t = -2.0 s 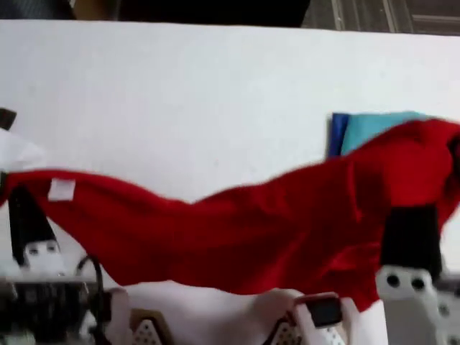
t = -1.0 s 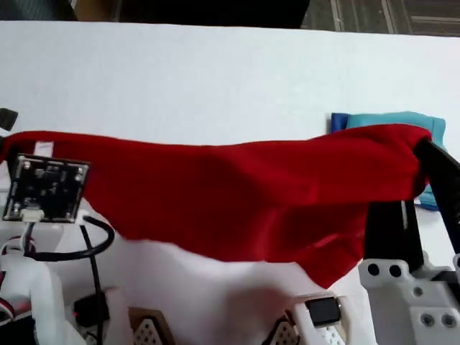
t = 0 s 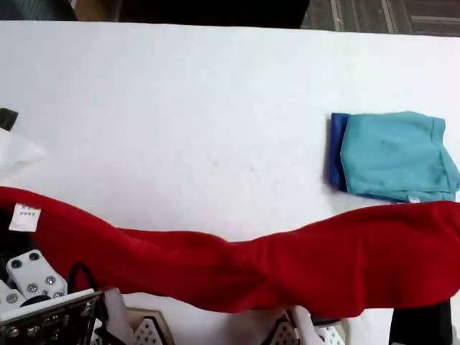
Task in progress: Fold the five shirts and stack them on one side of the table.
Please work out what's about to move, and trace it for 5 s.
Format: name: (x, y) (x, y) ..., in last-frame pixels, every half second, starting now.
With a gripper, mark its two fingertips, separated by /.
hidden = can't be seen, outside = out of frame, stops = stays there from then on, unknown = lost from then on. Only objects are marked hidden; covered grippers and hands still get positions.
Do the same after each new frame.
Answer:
red shirt: (236, 267) (236, 238) (236, 233) (235, 257) (217, 204) (207, 170) (207, 171) (211, 180) (211, 182) (212, 188) (214, 195)
left gripper: (4, 209)/(0, 213) (2, 191)/(0, 195) (3, 187)/(0, 190) (3, 201)/(0, 205) (36, 141)/(30, 142) (83, 94)/(77, 94) (109, 98)/(103, 97) (124, 112)/(118, 111) (122, 112)/(117, 110) (120, 136)/(114, 135) (119, 167)/(113, 167)
right gripper: (442, 234)/(459, 230) (417, 189)/(431, 184) (418, 190)/(433, 186) (429, 232)/(444, 229) (370, 133)/(383, 128) (322, 70)/(332, 64) (303, 74)/(311, 69) (294, 100)/(300, 97) (293, 108)/(299, 105) (296, 131)/(302, 128) (299, 159)/(305, 155)

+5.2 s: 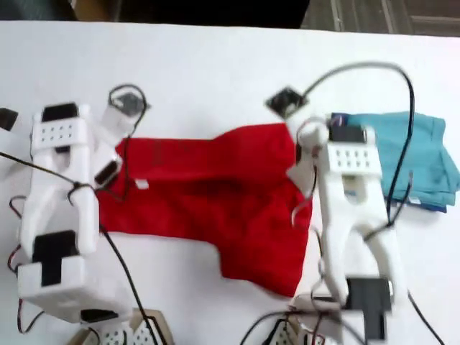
red shirt: (214, 198) (216, 202) (218, 204) (219, 205) (219, 206) (217, 206) (216, 205) (214, 203) (215, 204) (212, 201) (198, 193)
left gripper: (118, 180)/(112, 180) (117, 201)/(111, 200) (117, 215)/(110, 214) (118, 224)/(109, 222) (113, 209)/(100, 206) (116, 181)/(97, 177) (131, 176)/(109, 171) (114, 164)/(92, 162) (129, 171)/(107, 165) (129, 170)/(106, 165) (101, 155)/(80, 154)
right gripper: (300, 170)/(306, 166) (311, 211)/(316, 208) (313, 234)/(319, 231) (309, 245)/(316, 241) (310, 239)/(321, 234) (310, 214)/(328, 204) (298, 203)/(321, 190) (284, 183)/(305, 170) (281, 171)/(303, 161) (282, 162)/(295, 156) (268, 149)/(276, 146)

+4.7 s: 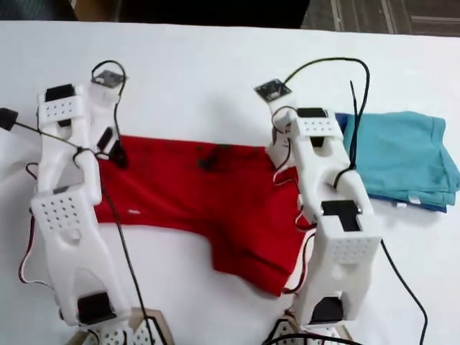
red shirt: (209, 199) (190, 189) stops
left gripper: (124, 168)/(102, 163) (85, 147)/(66, 148) (94, 154)/(74, 154) (102, 165)/(82, 165) (106, 189)/(86, 187) stops
right gripper: (282, 159)/(290, 155) (259, 143)/(267, 139) (240, 176)/(254, 166) (223, 208)/(241, 192) (216, 232)/(232, 216) (220, 235)/(230, 225) (227, 224)/(233, 219) (218, 232)/(224, 227) (210, 240)/(216, 234) (233, 195)/(239, 190) (257, 165)/(263, 160)

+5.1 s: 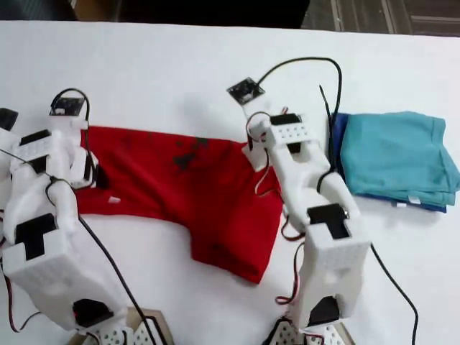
red shirt: (188, 190) (189, 187) (189, 187) (189, 187) (189, 187) (189, 187) (189, 187) (189, 187) (184, 180) (179, 172) (178, 171)
right gripper: (262, 159)/(267, 155) (267, 143)/(275, 139) (239, 160)/(252, 150) (229, 199)/(242, 188) (226, 235)/(238, 222) (225, 258)/(237, 244) (226, 261)/(236, 249) (229, 251)/(235, 244) (226, 207)/(231, 202) (230, 158)/(235, 153) (231, 142)/(237, 136)

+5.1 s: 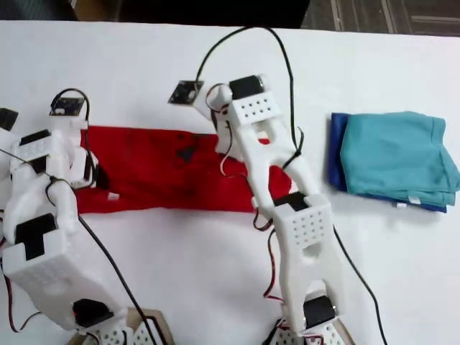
red shirt: (178, 171) (178, 172) (178, 172) (178, 172) (178, 172) (178, 172) (178, 172) (179, 172) (172, 172) (153, 173) (151, 174)
left gripper: (107, 188)/(87, 187) (107, 188)/(87, 187) (107, 188)/(87, 187) (107, 188)/(87, 187) (103, 184)/(82, 183) (82, 169)/(55, 171) (85, 173)/(54, 174) (89, 174)/(70, 175) (83, 175)/(76, 175) (75, 167)/(70, 167) (99, 156)/(94, 156)
right gripper: (231, 141)/(237, 134) (229, 137)/(241, 124) (205, 168)/(215, 156) (210, 170)/(221, 157) (252, 157)/(265, 147) (286, 204)/(301, 195) (299, 228)/(315, 220) (298, 235)/(314, 227) stops

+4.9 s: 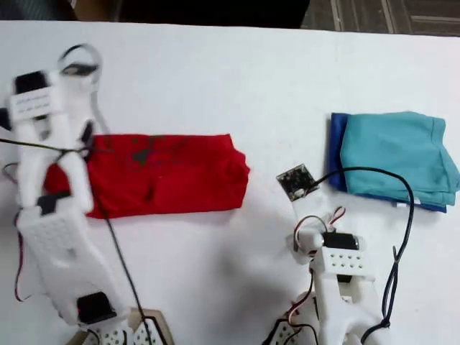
red shirt: (148, 174) (165, 173) (182, 173) (192, 172) stops
left gripper: (88, 155)/(83, 155) (143, 160)/(137, 159) (197, 165)/(192, 163) (214, 160)/(206, 158) (175, 142)/(161, 139) (136, 124)/(116, 120) outside (32, 221)/(14, 226) stops
right gripper: (297, 239)/(313, 231) (299, 239)/(315, 231) (301, 239)/(317, 231) (303, 239)/(318, 231) (303, 239)/(318, 231) (303, 239)/(318, 231) (276, 208)/(292, 198) (226, 169)/(242, 155) (186, 155)/(206, 136) (178, 159)/(202, 137) (187, 158)/(211, 137)

